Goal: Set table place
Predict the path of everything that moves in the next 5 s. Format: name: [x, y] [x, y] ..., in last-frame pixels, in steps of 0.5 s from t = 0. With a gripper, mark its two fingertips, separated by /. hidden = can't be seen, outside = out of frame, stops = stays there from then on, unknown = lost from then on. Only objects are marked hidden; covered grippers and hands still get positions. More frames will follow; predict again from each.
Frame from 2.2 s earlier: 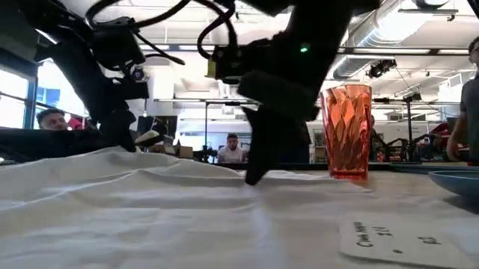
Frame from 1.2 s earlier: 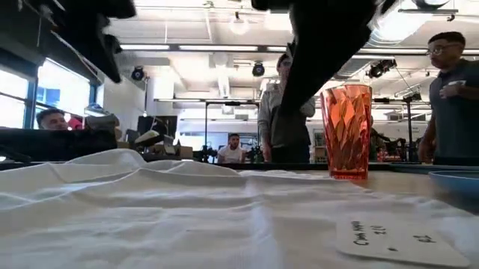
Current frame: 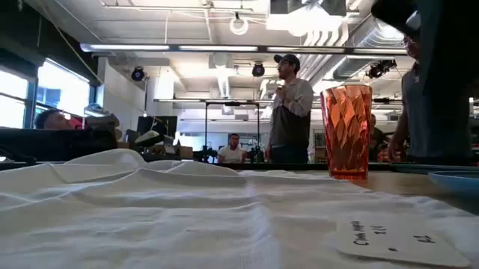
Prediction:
white cloth napkin: [225, 213] [225, 213] [228, 212] [239, 149] [236, 103] [236, 112] [221, 142] [199, 161] [189, 166] [185, 169] [191, 175]
left gripper: outside outside outside outside outside outside outside [7, 126]/[14, 123] [26, 129]/[32, 126] [44, 132]/[50, 129] [29, 113]/[36, 111]
right gripper: [438, 138]/[423, 123] [464, 228]/[442, 217] outside outside outside [425, 12]/[415, 9] [332, 68]/[326, 65] [303, 129]/[298, 126] [299, 144]/[294, 141] [297, 149]/[292, 146] [298, 130]/[293, 127]

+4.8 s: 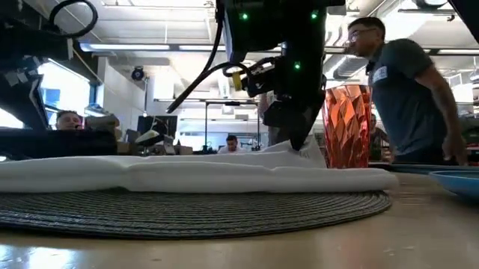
white cloth napkin: [191, 173] [192, 177] [197, 178] [208, 181] [205, 180] [198, 179] [193, 182] [193, 182] [193, 181] [209, 165] [198, 159]
round gray woven placemat: [183, 208] [184, 208] [193, 208] [211, 208] [207, 210] [200, 212] [198, 212] [198, 212] [200, 205] [229, 221] [236, 225]
left gripper: [43, 133]/[49, 130] [15, 93]/[22, 91] outside outside outside outside outside outside outside outside outside
right gripper: [298, 151]/[293, 148] [303, 125]/[296, 120] [326, 187]/[312, 175] [337, 174]/[321, 169] [339, 176]/[322, 167] [357, 152]/[339, 146] [348, 132]/[330, 134] [362, 183]/[341, 171] [366, 194]/[357, 184] [403, 163]/[395, 158] [374, 149]/[368, 145]

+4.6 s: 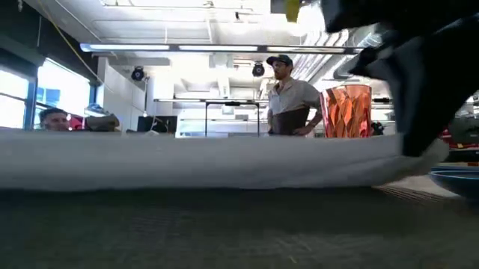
white cloth napkin: [213, 161] [195, 159] [176, 157] [170, 159] [168, 162] [179, 170] [186, 174] stops
left gripper: outside outside outside outside outside [1, 118]/[20, 117] outside outside [24, 111]/[43, 112] [76, 148]/[94, 140] [83, 150]/[98, 144]
right gripper: [412, 156]/[404, 152] [365, 147]/[359, 144] [318, 139]/[313, 136] [310, 146]/[306, 143] [313, 157]/[309, 155] [287, 148]/[282, 145] [287, 156]/[282, 152] [304, 175]/[298, 172] [338, 147]/[331, 144] [335, 166]/[317, 163] [349, 170]/[332, 163]

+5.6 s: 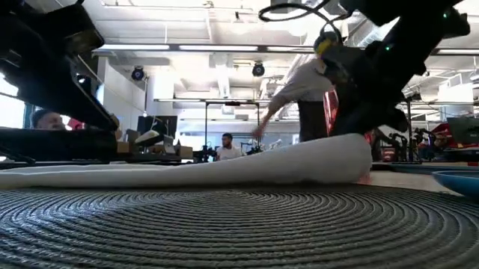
white cloth napkin: [213, 167] [213, 166] [198, 175] [198, 175] [196, 175] [197, 167] [176, 155] [146, 149] [113, 148] [80, 146] [67, 149]
left gripper: [109, 132]/[118, 129] [148, 170]/[157, 167] [158, 176]/[166, 173] [158, 176]/[166, 173] [158, 176]/[166, 173] [158, 176]/[166, 173] [157, 170]/[166, 167] [141, 132]/[150, 128] outside outside outside
right gripper: [341, 143]/[332, 138] [333, 139]/[326, 134] [345, 163]/[336, 158] [346, 165]/[335, 160] [345, 168]/[336, 163] [318, 131]/[310, 132] [271, 85]/[264, 79] [219, 68]/[214, 51] [146, 78]/[141, 63] [73, 88]/[68, 75] [48, 101]/[40, 87]

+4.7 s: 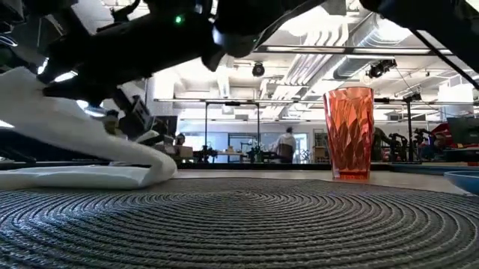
white cloth napkin: [67, 146] [66, 152] [84, 168] [88, 172] [89, 173] [91, 174] [90, 174] [88, 173] [88, 173] [86, 173] [83, 172]
left gripper: outside outside outside [19, 161]/[36, 152] [15, 162]/[32, 155] [9, 164]/[28, 160] [4, 163]/[23, 162] [36, 117]/[48, 114] [93, 118]/[106, 115] [121, 153]/[133, 149] [120, 165]/[128, 161]
right gripper: [43, 92]/[39, 79] [51, 107]/[41, 92] [54, 111]/[22, 85] [94, 147]/[76, 133] [114, 160]/[113, 152] [128, 166]/[141, 159] [133, 166]/[154, 162] [170, 138]/[183, 136] [234, 162]/[244, 159] [255, 190]/[265, 186] [254, 190]/[263, 187]

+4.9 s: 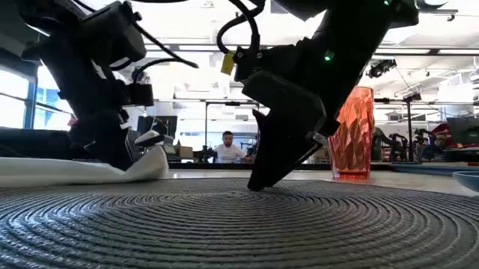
white cloth napkin: [84, 172] [79, 172] [78, 172] [58, 173] [57, 173] [55, 175] [45, 173] stops
left gripper: [126, 172]/[135, 167] [97, 139]/[103, 136] [0, 149]/[7, 142] outside outside [0, 168]/[26, 163] outside [97, 96]/[106, 91] [101, 121]/[115, 116] [92, 155]/[117, 148] [91, 164]/[117, 157]
right gripper: [254, 191]/[263, 187] [255, 189]/[262, 186] [257, 188]/[263, 186] [257, 189]/[263, 187] [259, 188]/[265, 187] [259, 188]/[265, 187] [259, 188]/[265, 187] [297, 120]/[302, 117] [362, 92]/[367, 89] outside outside

